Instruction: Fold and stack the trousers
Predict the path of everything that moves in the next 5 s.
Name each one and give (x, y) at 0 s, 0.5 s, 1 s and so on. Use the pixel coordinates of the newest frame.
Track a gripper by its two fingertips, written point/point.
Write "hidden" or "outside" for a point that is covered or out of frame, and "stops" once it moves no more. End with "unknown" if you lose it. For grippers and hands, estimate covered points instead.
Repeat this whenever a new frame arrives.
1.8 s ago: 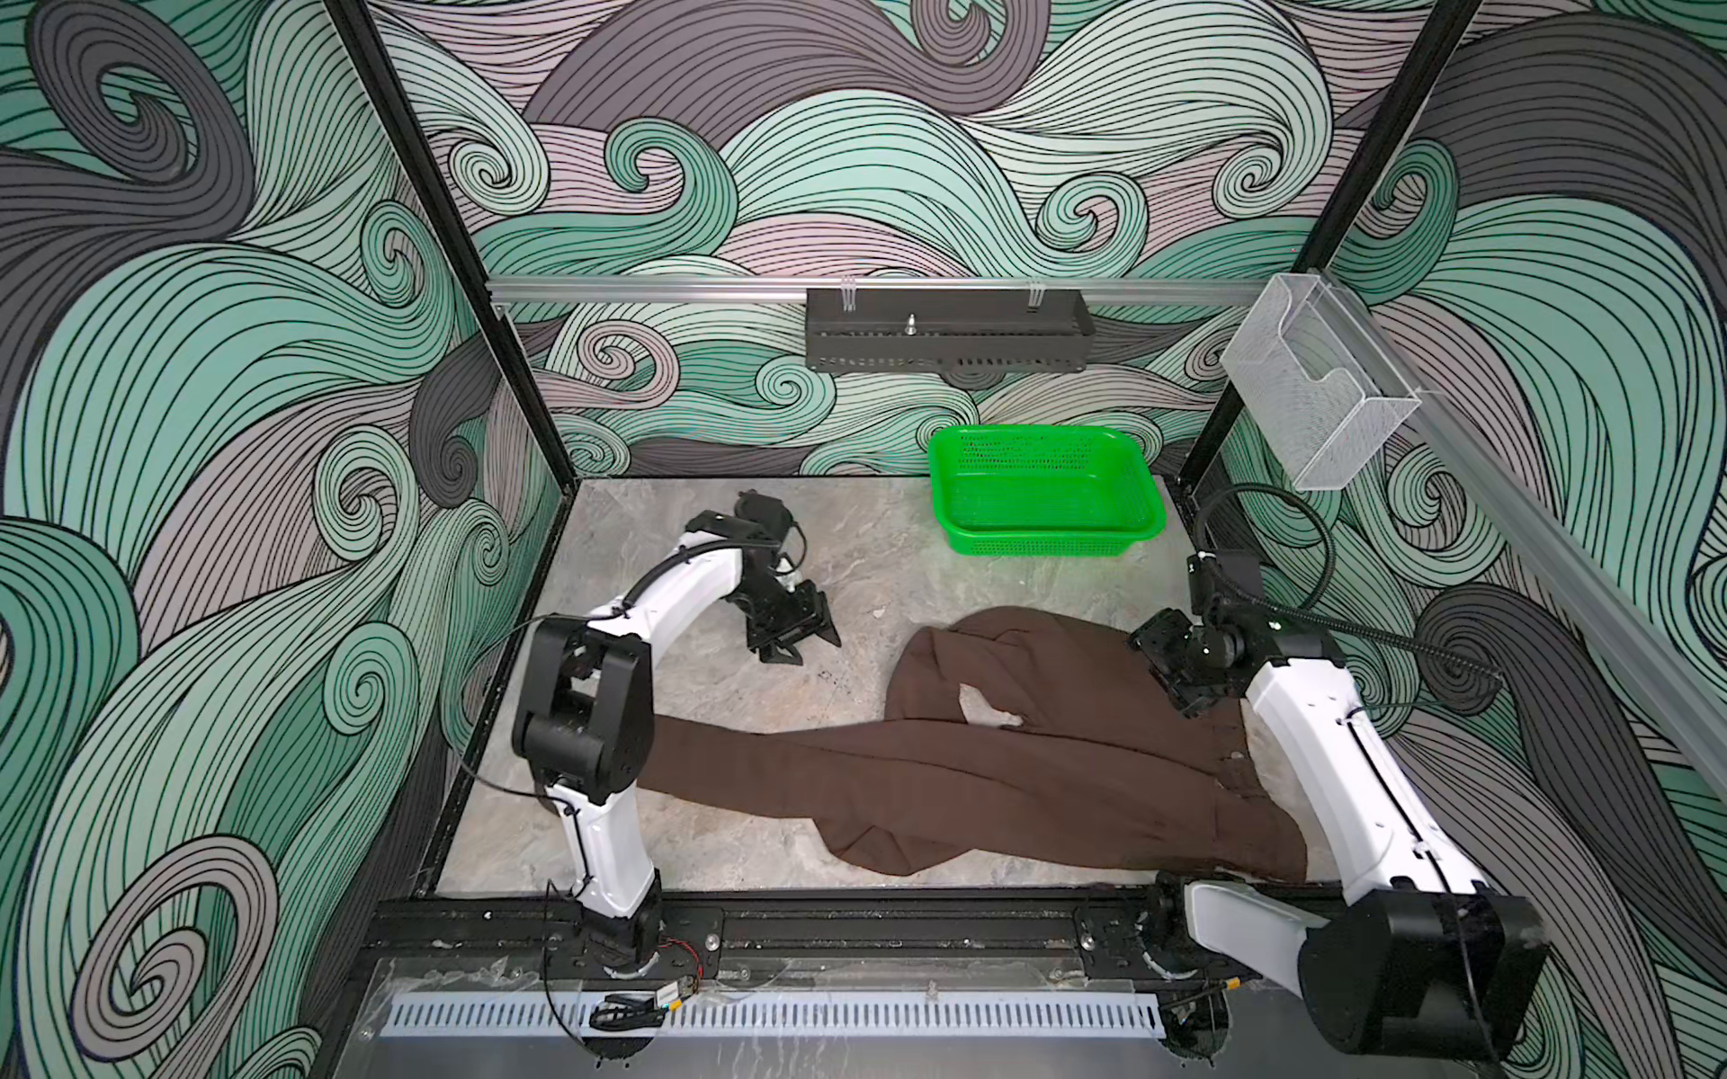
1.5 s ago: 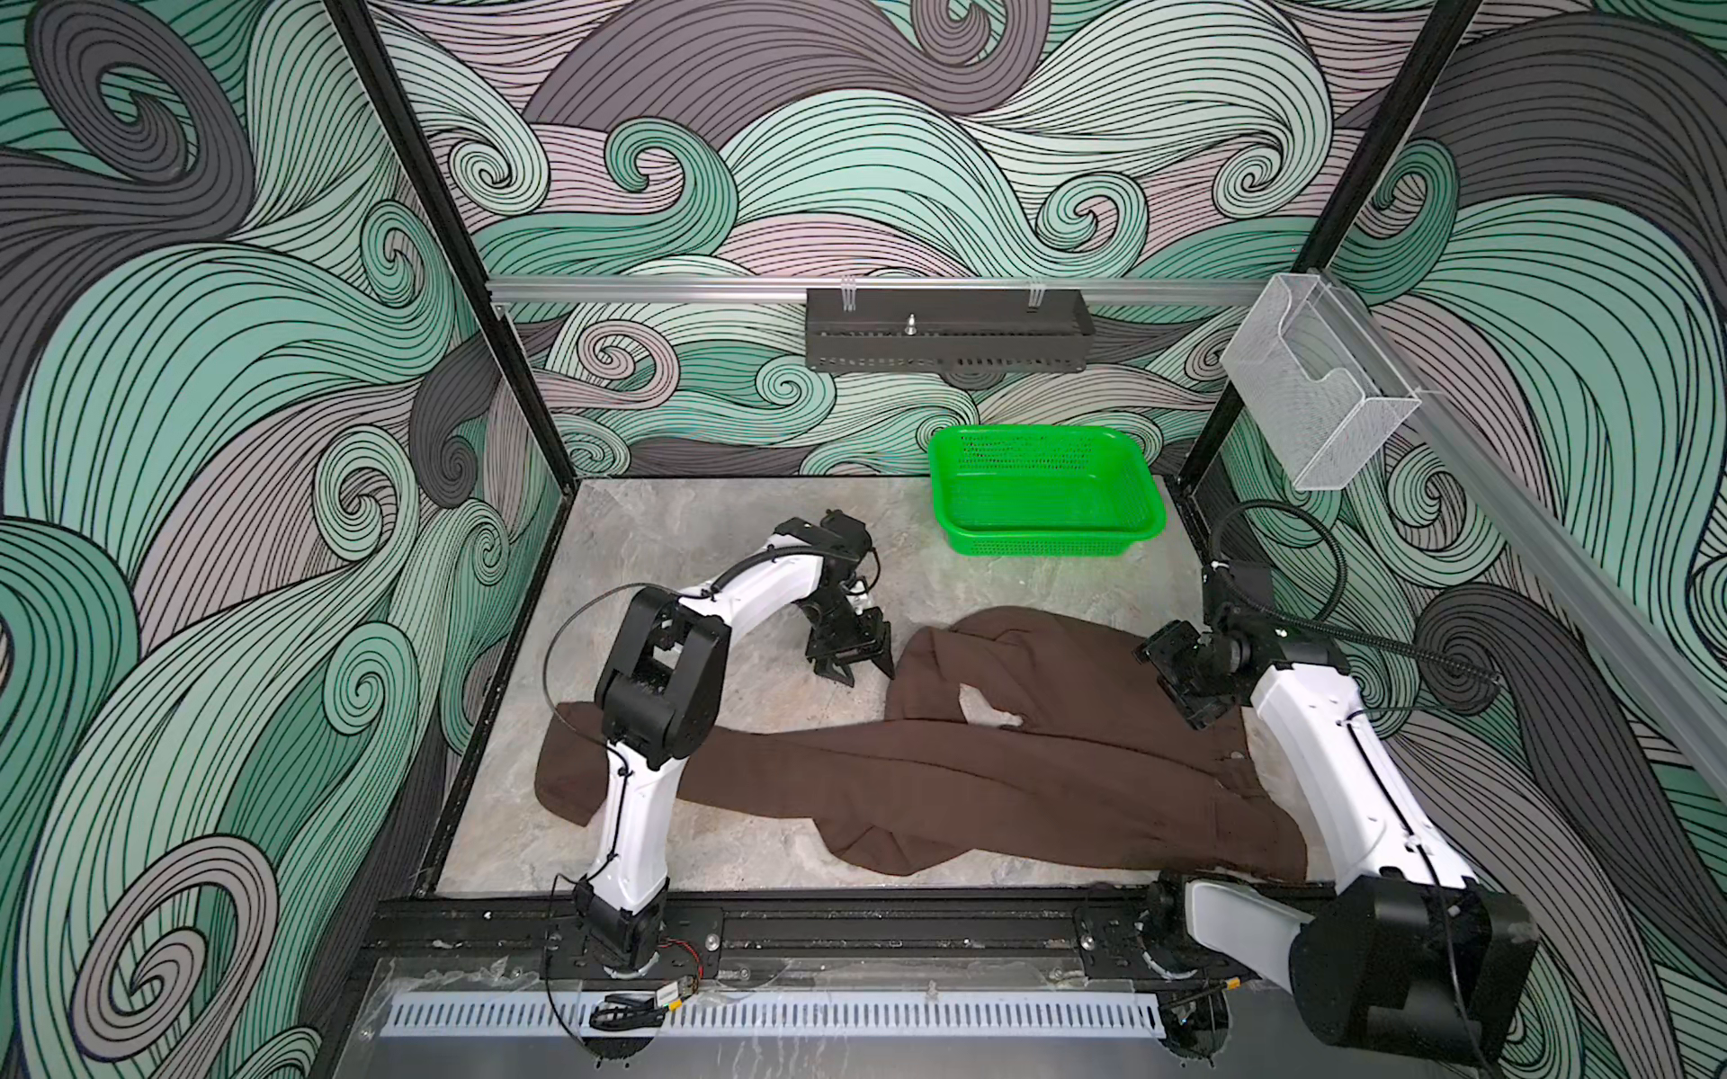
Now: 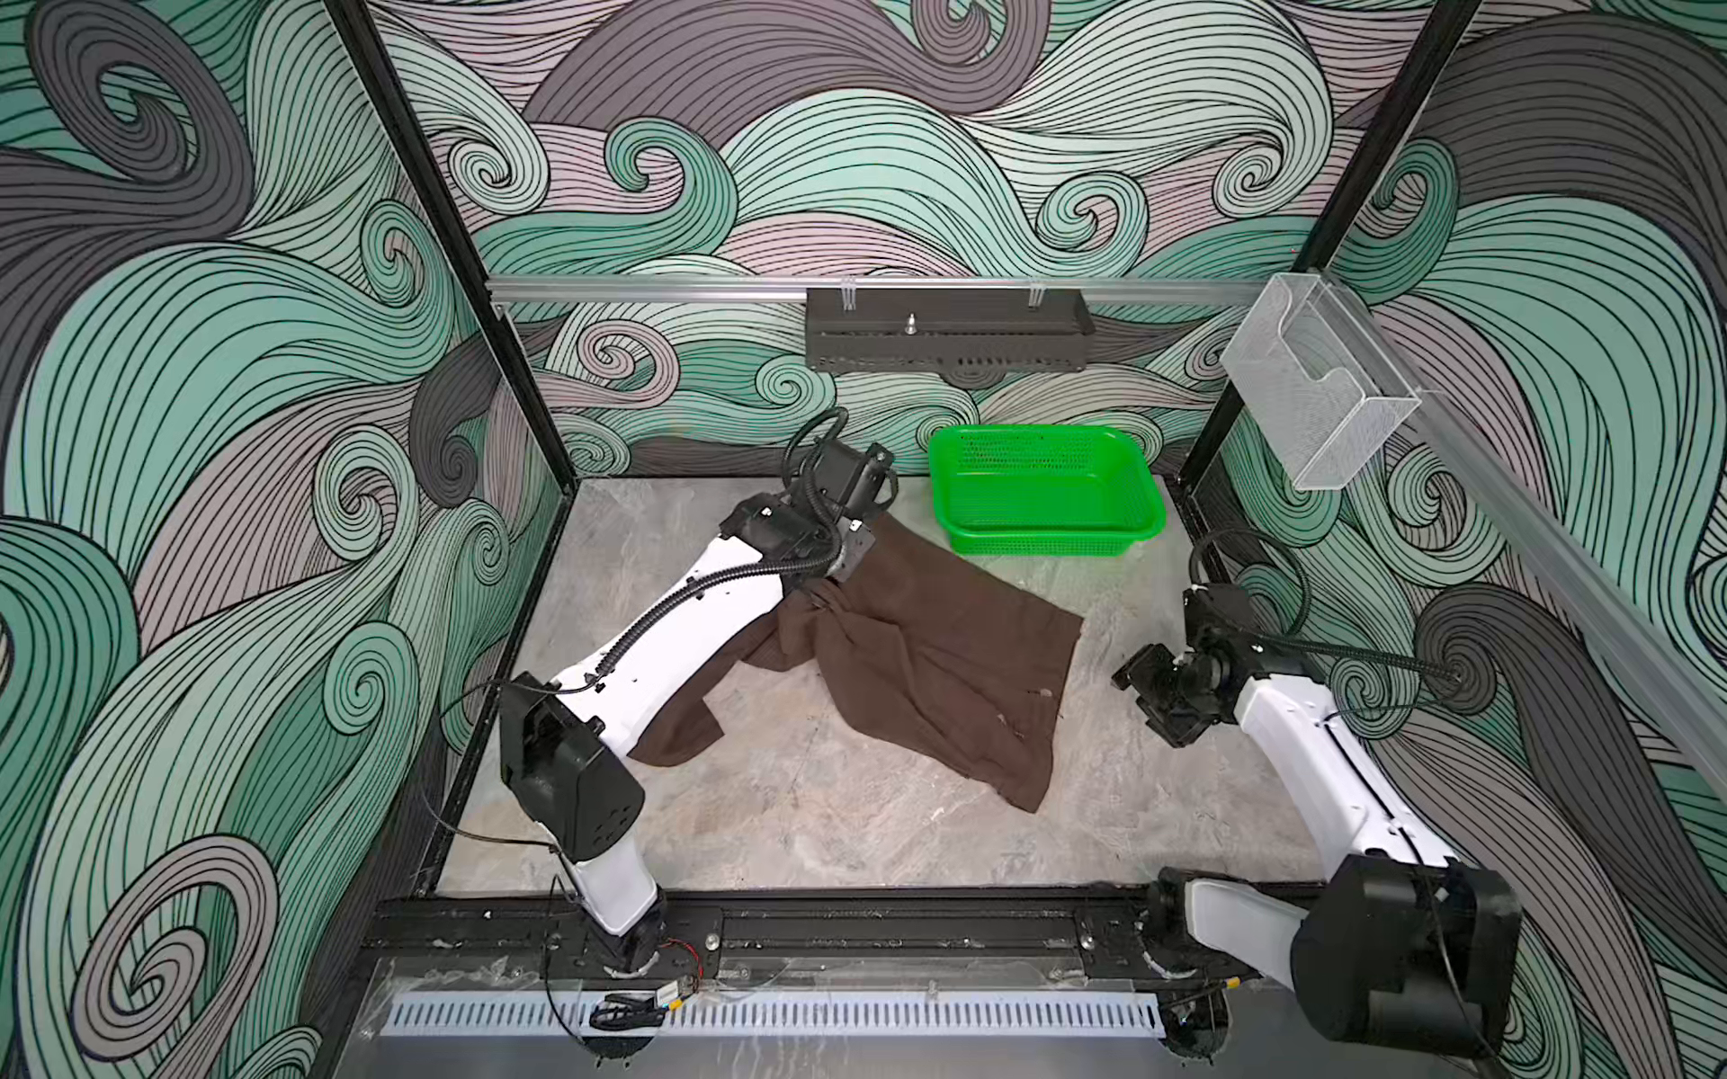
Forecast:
brown trousers: (901, 655) (891, 655) (880, 655) (876, 657) (898, 664) (915, 674) (930, 686) stops
left gripper: (869, 521)/(858, 526) (850, 508)/(839, 514) (830, 496)/(820, 503) (823, 486)/(812, 494) (864, 490)/(853, 496) (859, 498)/(839, 504) (825, 511)/(790, 516) (812, 537)/(767, 542) (822, 568)/(778, 571) (817, 565)/(789, 572) (767, 522)/(754, 530)
right gripper: (1114, 680)/(1160, 736) (1116, 692)/(1150, 735) (1118, 705)/(1139, 734) (1124, 715)/(1135, 733) (1146, 715)/(1155, 732) (1150, 701)/(1167, 729) (1141, 678)/(1175, 725) (1132, 656)/(1175, 716) (1122, 636)/(1166, 695) (1115, 613)/(1159, 665) (1098, 598)/(1137, 642)

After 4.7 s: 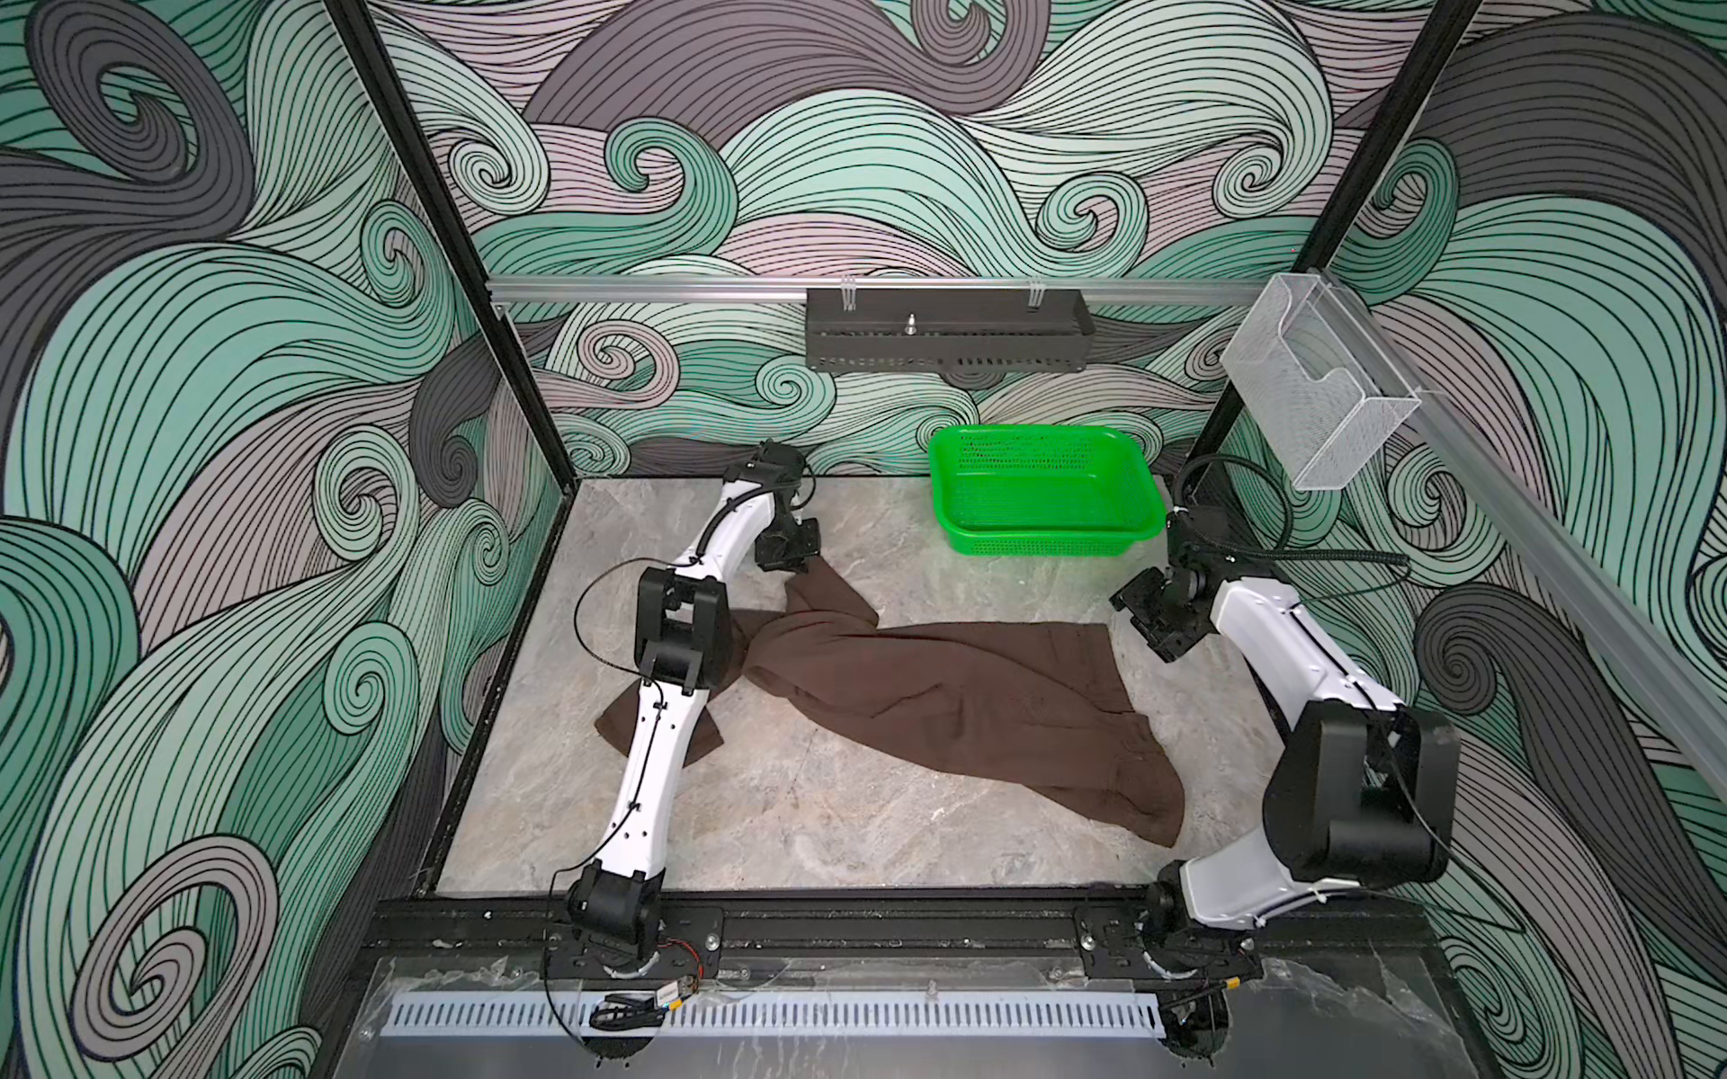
brown trousers: (934, 693) (934, 679) (938, 667) (941, 654) (929, 662) (909, 681) (907, 690) (925, 688) (943, 686) stops
left gripper: (812, 561)/(799, 569) (732, 510)/(719, 518) (663, 520)/(651, 528) (595, 531)/(584, 539) (572, 557)/(560, 565) (572, 591)/(559, 599) (580, 615)/(566, 629) (597, 627)/(581, 655) (614, 638)/(596, 680) (609, 652)/(598, 668) (516, 609)/(510, 622)
right gripper: (1112, 602)/(1155, 650) (1103, 594)/(1138, 634) (1139, 584)/(1163, 616) (1175, 575)/(1189, 597) (1209, 600)/(1218, 619) (1240, 643)/(1249, 660) (1258, 663)/(1266, 680) (1260, 657)/(1268, 675) stops

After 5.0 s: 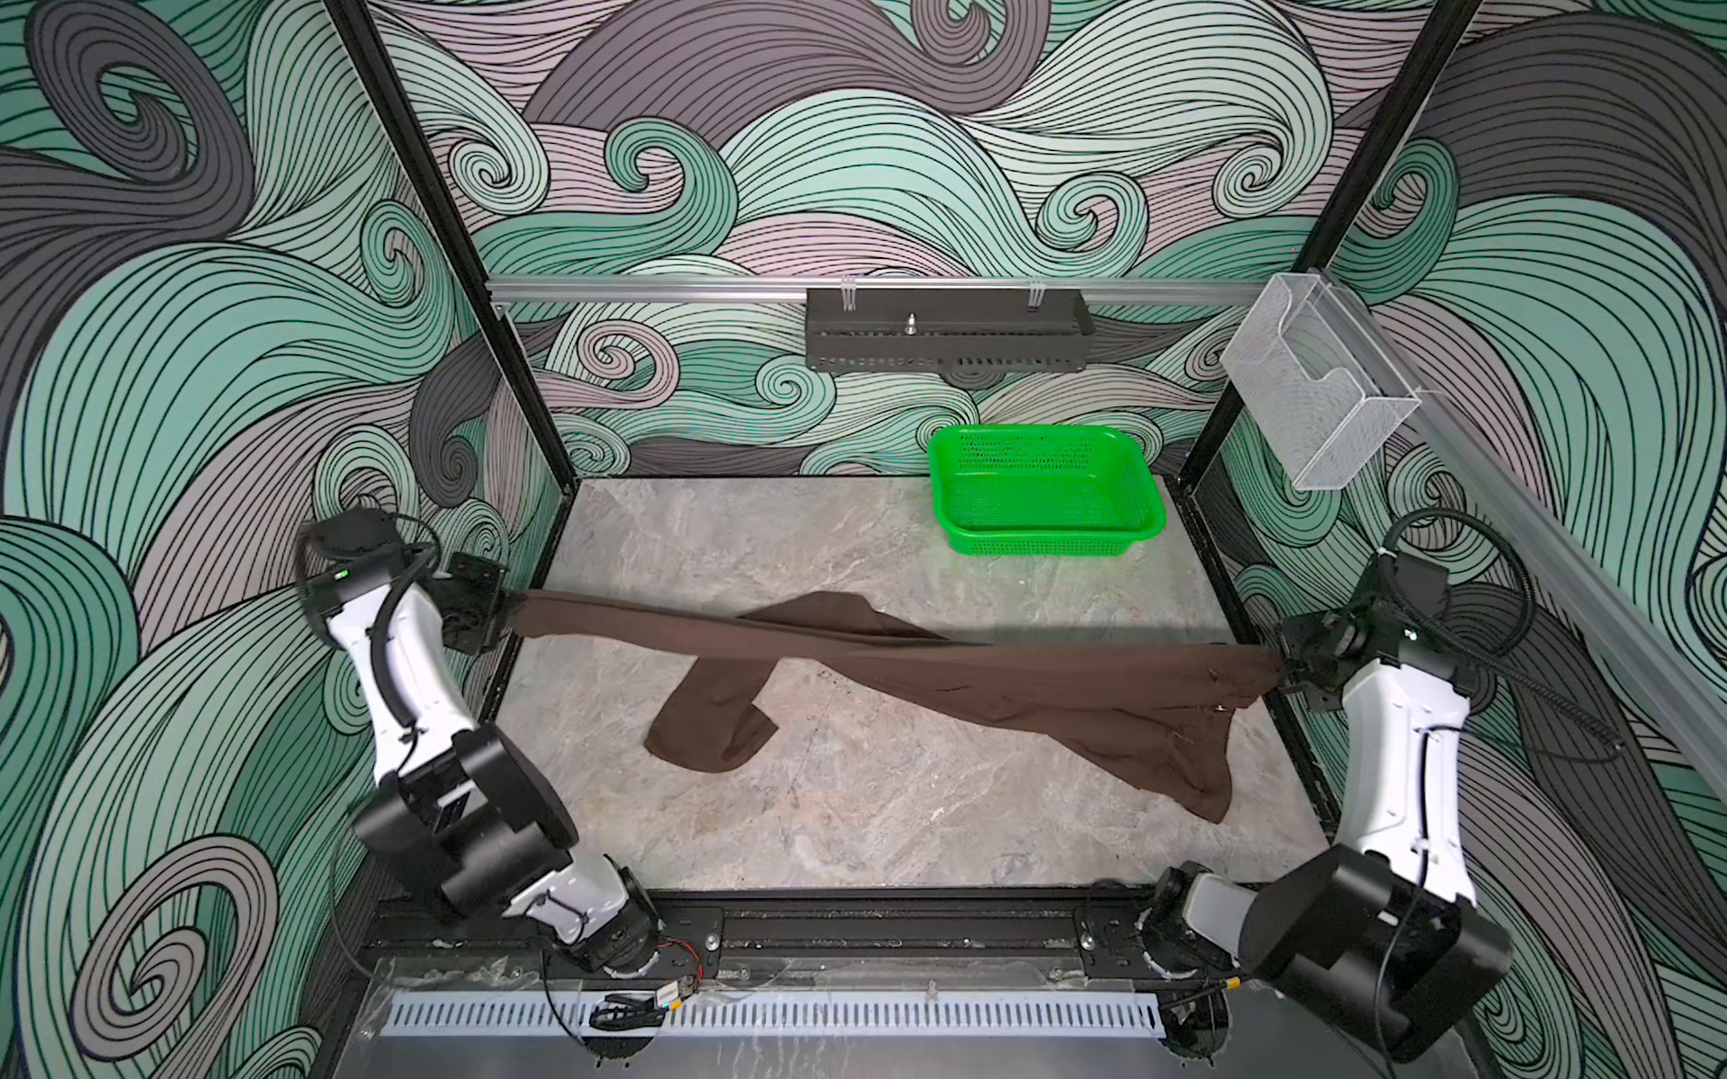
brown trousers: (953, 680) (944, 696) (963, 652) (974, 636) stops
left gripper: (518, 607)/(513, 620) (480, 631)/(478, 645) (539, 569)/(533, 580) (582, 537)/(573, 554) (588, 525)/(576, 553) (599, 561)/(576, 603) (665, 670)/(630, 727) (746, 725)/(706, 775) (797, 713)/(747, 743) (793, 718)/(751, 734) (751, 699)/(718, 711)
right gripper: (1268, 650)/(1276, 669) (1285, 672)/(1290, 691) (1248, 598)/(1255, 615) (1219, 555)/(1233, 576) (1213, 545)/(1236, 577) (1210, 572)/(1246, 623) (1187, 632)/(1236, 701) (1177, 664)/(1226, 736) (1177, 666)/(1225, 736) (1177, 666)/(1225, 736) (1179, 685)/(1220, 753)

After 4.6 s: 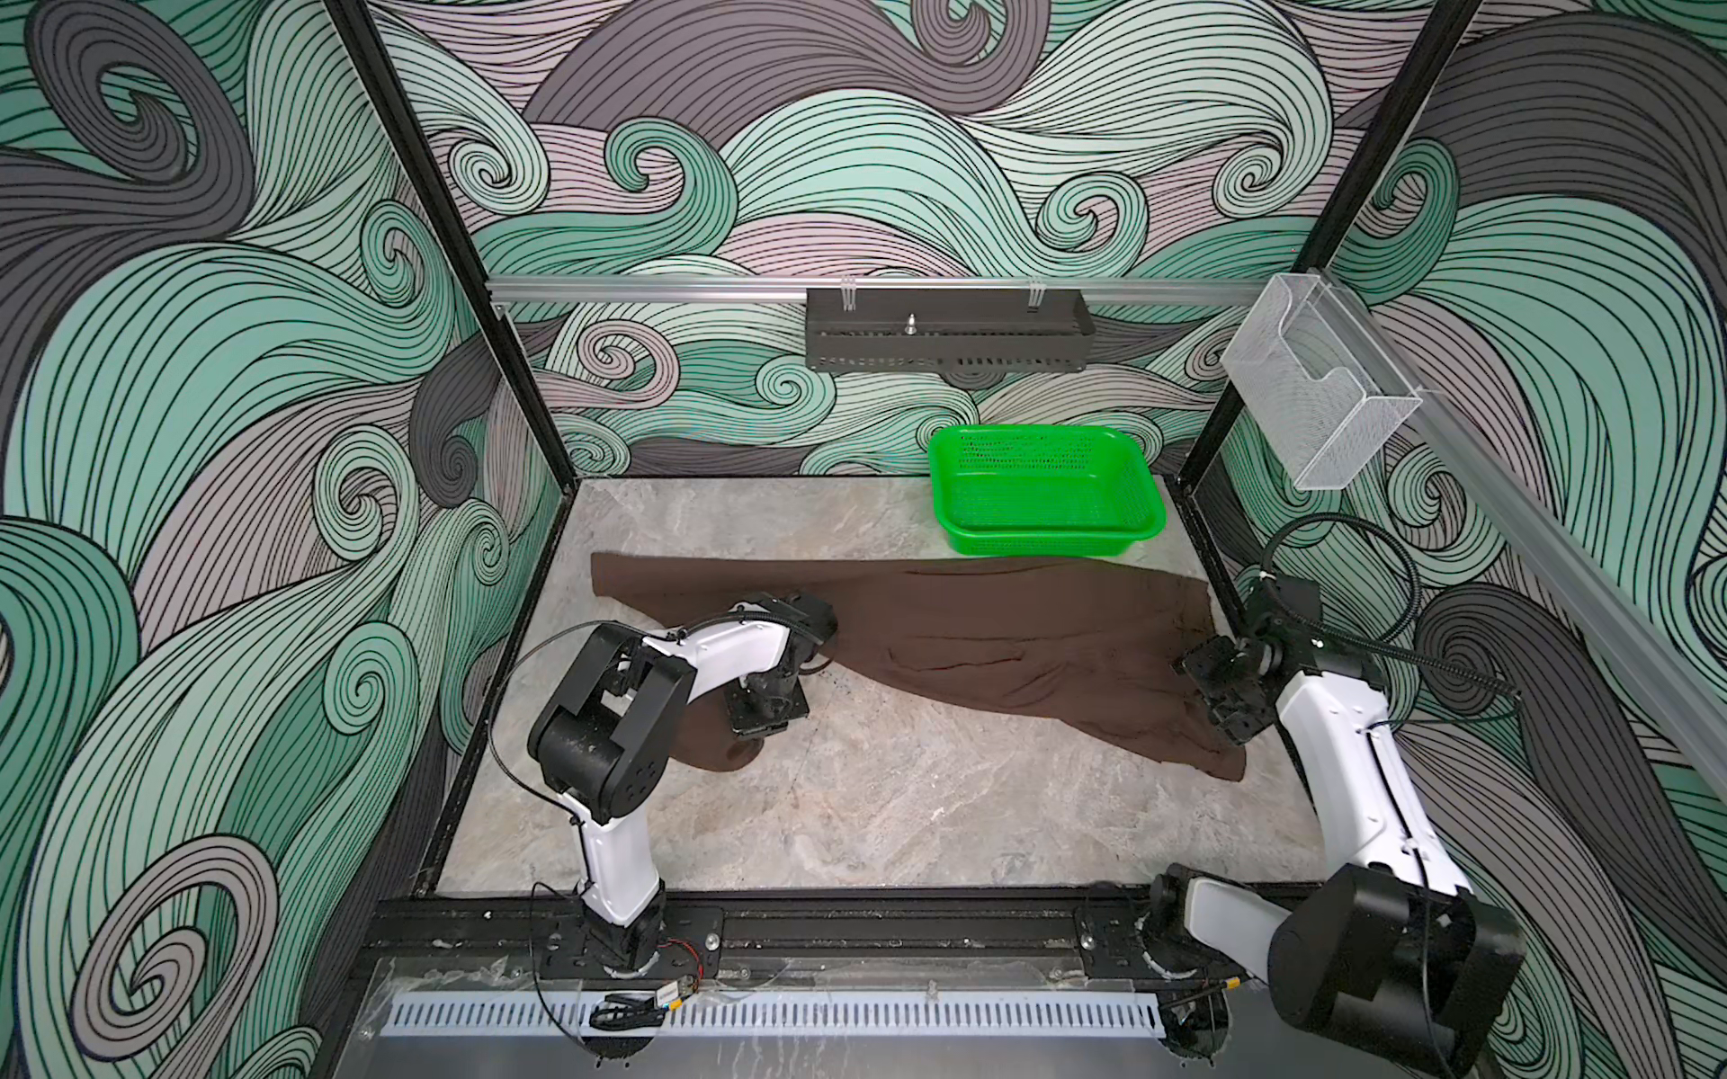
brown trousers: (977, 642) (972, 641) (968, 640) (963, 639) (953, 644) (947, 647) (947, 647) (939, 650) (918, 658) (900, 657) (883, 651)
left gripper: (791, 720)/(750, 734) (741, 693)/(710, 706) (692, 666)/(669, 678) (642, 639)/(629, 650) (598, 638)/(587, 648) (578, 637)/(567, 647) (576, 638)/(565, 648) (558, 644)/(548, 654) (529, 656)/(521, 665) (516, 653)/(508, 662) (513, 639)/(505, 650)
right gripper: (1177, 666)/(1225, 736) (1179, 690)/(1219, 757) (1182, 713)/(1212, 778) (1185, 736)/(1206, 798) (1212, 726)/(1228, 792) (1200, 724)/(1220, 800) (1172, 728)/(1191, 792) (1196, 725)/(1206, 765) (1232, 716)/(1239, 741) (1235, 683)/(1242, 701) (1216, 635)/(1226, 652)

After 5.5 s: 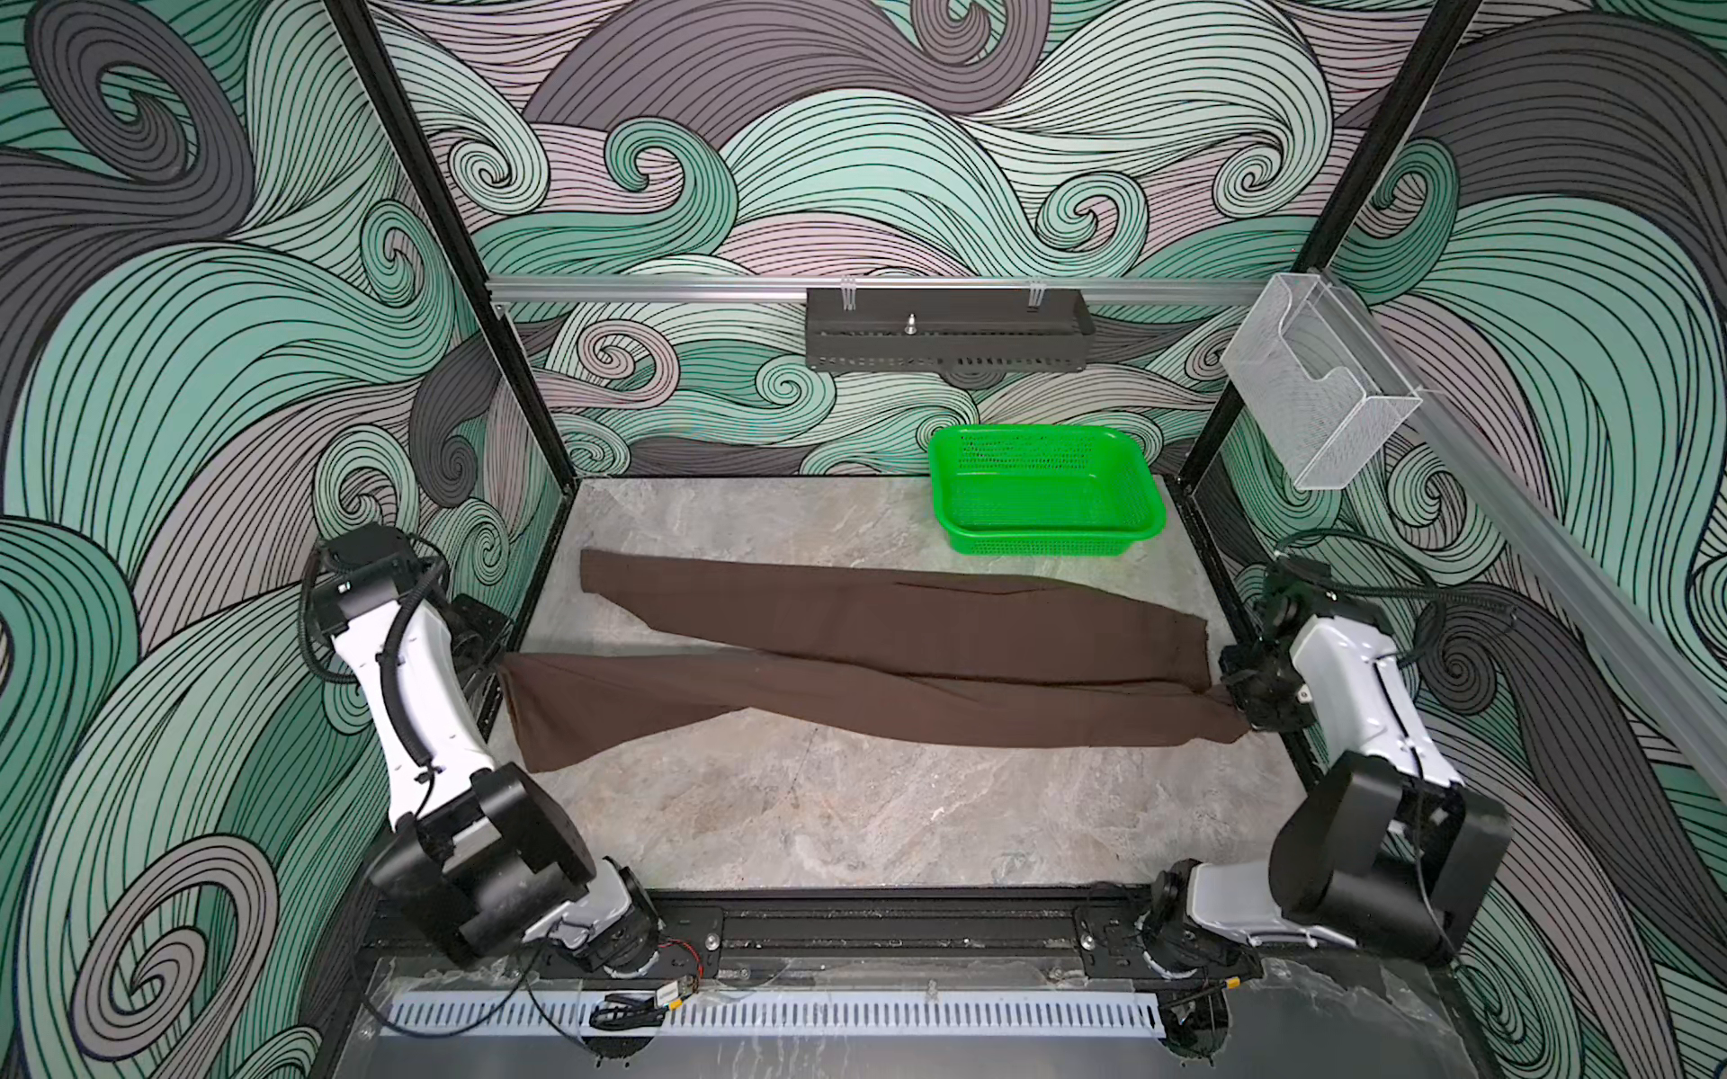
brown trousers: (893, 661) (939, 691) (950, 696) (950, 696) (950, 696) (947, 689) (969, 675) (944, 676) stops
left gripper: (505, 650)/(497, 661) (513, 720)/(502, 734) (521, 677)/(502, 728) (563, 702)/(540, 740) (589, 721)/(570, 746) (592, 676)/(577, 692) (574, 564)/(560, 583) (559, 622)/(528, 668) (555, 645)/(515, 701) (559, 651)/(517, 711) (595, 670)/(550, 727)
right gripper: (1222, 680)/(1233, 699) (1222, 758)/(1236, 785) (1222, 728)/(1252, 804) (1159, 699)/(1202, 769) (1129, 686)/(1177, 752) (1127, 681)/(1175, 747) (1130, 672)/(1179, 740) (1127, 703)/(1179, 772) (1133, 718)/(1181, 775) (1160, 694)/(1203, 751) (1176, 675)/(1220, 737)

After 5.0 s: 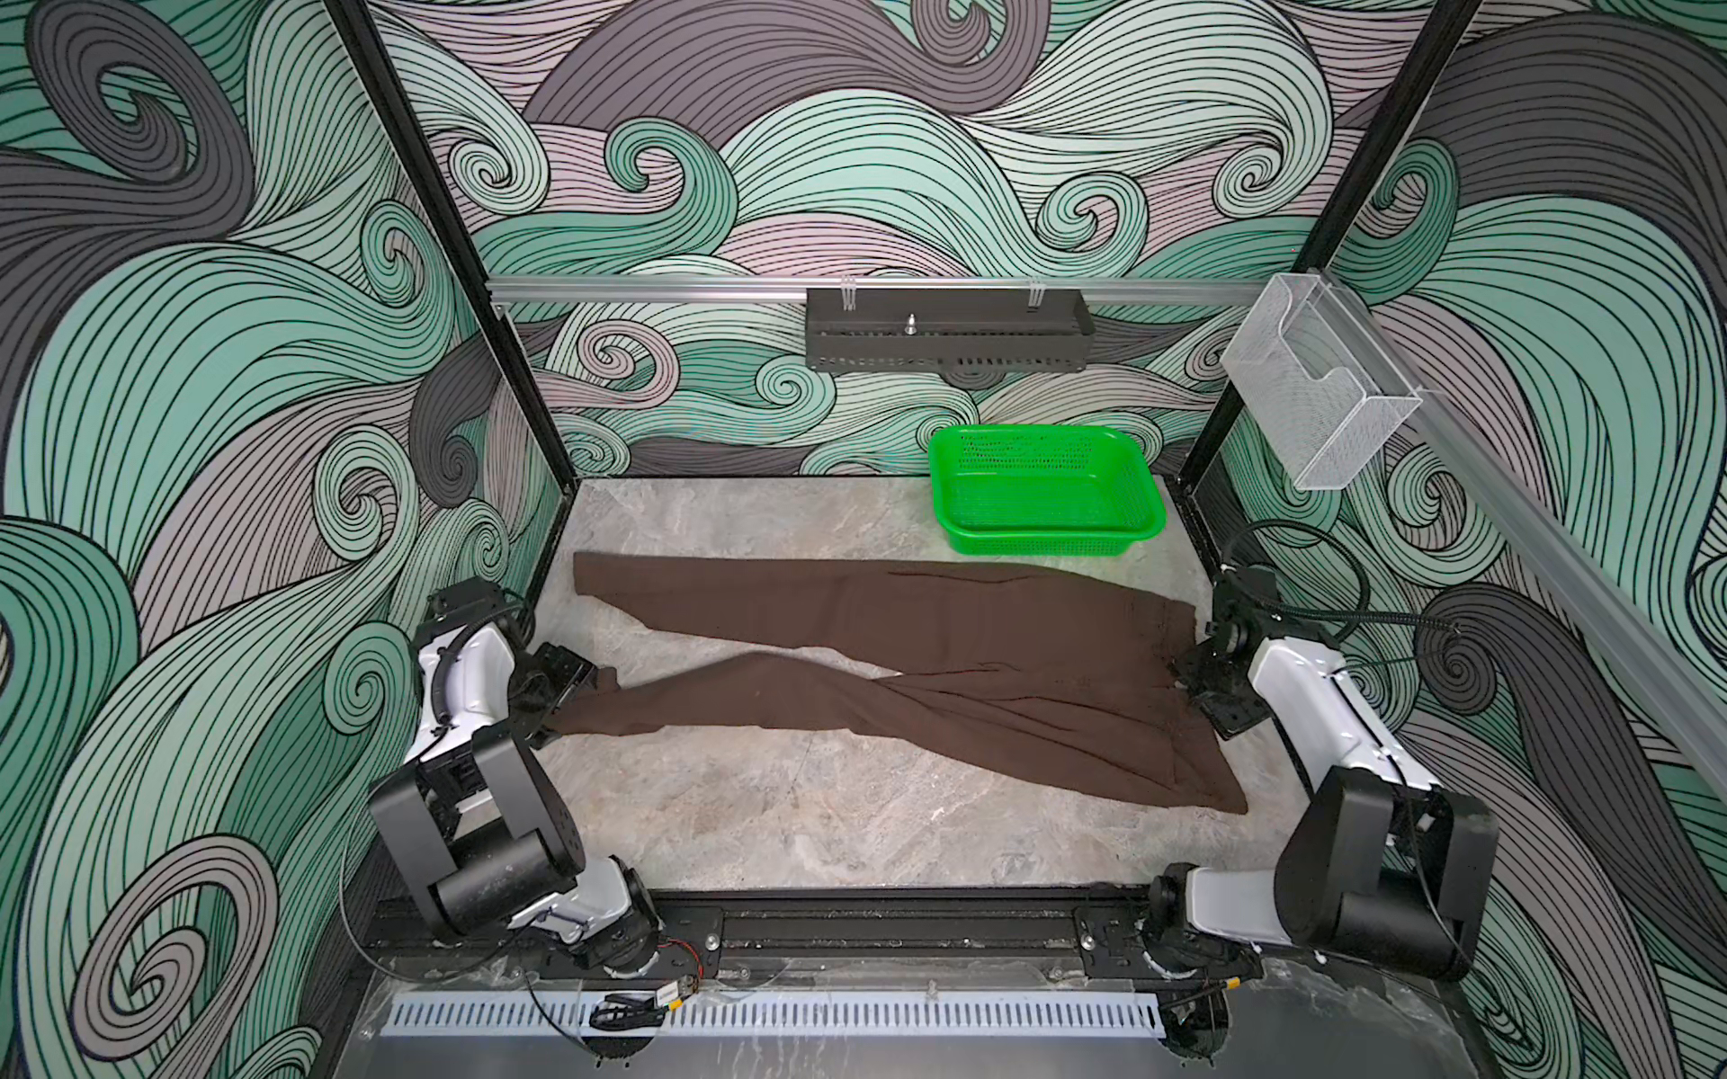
brown trousers: (947, 674) (959, 666) (951, 664) (931, 667) (923, 669) (923, 669) (923, 669) (923, 669) (923, 669) (922, 668) (904, 661)
left gripper: (599, 672)/(553, 728) (611, 613)/(590, 639) (613, 626)/(591, 662) (629, 629)/(594, 681) (691, 633)/(652, 682) (615, 622)/(593, 668) (604, 623)/(586, 669) (604, 628)/(589, 672) (613, 635)/(594, 674) (610, 652)/(597, 670) (578, 599)/(564, 610)
right gripper: (1177, 674)/(1220, 736) (1160, 678)/(1208, 749) (1150, 687)/(1200, 760) (1147, 696)/(1198, 768) (1147, 699)/(1198, 772) (1147, 703)/(1198, 776) (1145, 704)/(1196, 775) (1138, 702)/(1192, 772) (1136, 696)/(1190, 766) stops

